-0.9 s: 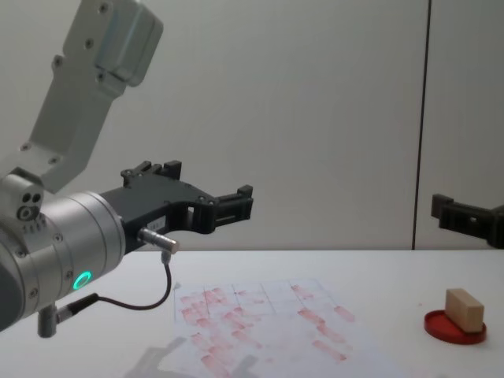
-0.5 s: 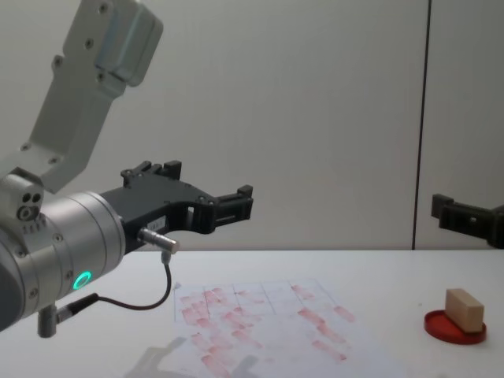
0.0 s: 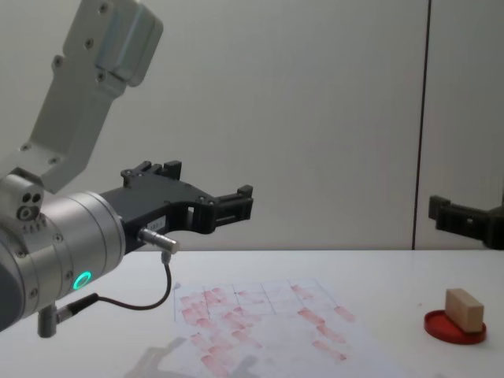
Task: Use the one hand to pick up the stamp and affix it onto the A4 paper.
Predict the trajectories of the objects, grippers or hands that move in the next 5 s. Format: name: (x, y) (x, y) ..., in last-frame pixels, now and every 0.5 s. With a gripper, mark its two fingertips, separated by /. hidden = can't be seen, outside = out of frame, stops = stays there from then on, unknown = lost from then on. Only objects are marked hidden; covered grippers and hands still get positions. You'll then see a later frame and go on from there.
wooden block stamp: (464, 310) (464, 310) (464, 310) (464, 310) (464, 310) (462, 306) (453, 286) (420, 275) (350, 279) (310, 307) (303, 329)
robot's right gripper: (430, 207)/(499, 195) (399, 241)/(468, 233) (393, 270)/(462, 264) (416, 281)/(486, 276) (424, 294)/(488, 288) (437, 301)/(471, 297) (450, 291)/(465, 290) (412, 246)/(427, 244) (332, 253)/(347, 251) (296, 299)/(311, 297) (291, 326)/(306, 325)

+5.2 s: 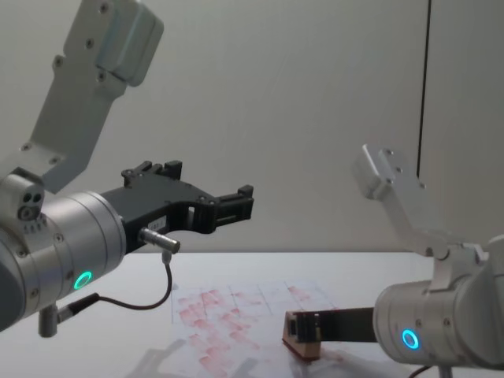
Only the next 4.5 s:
wooden block stamp: (302, 336) (294, 340) (290, 335) (295, 299) (324, 244) (382, 238) (423, 264) (444, 294) (450, 309) (450, 309)
white paper with red marks: (269, 332) (262, 336) (258, 332) (258, 326) (259, 328) stops
robot's right gripper: (289, 331)/(303, 330) (278, 344)/(293, 343) (275, 343)/(289, 340) (279, 299)/(293, 294) (308, 235)/(322, 230) (371, 229)/(386, 224) (415, 263)/(430, 259) (431, 289)/(446, 286) (426, 293)/(465, 287) unknown

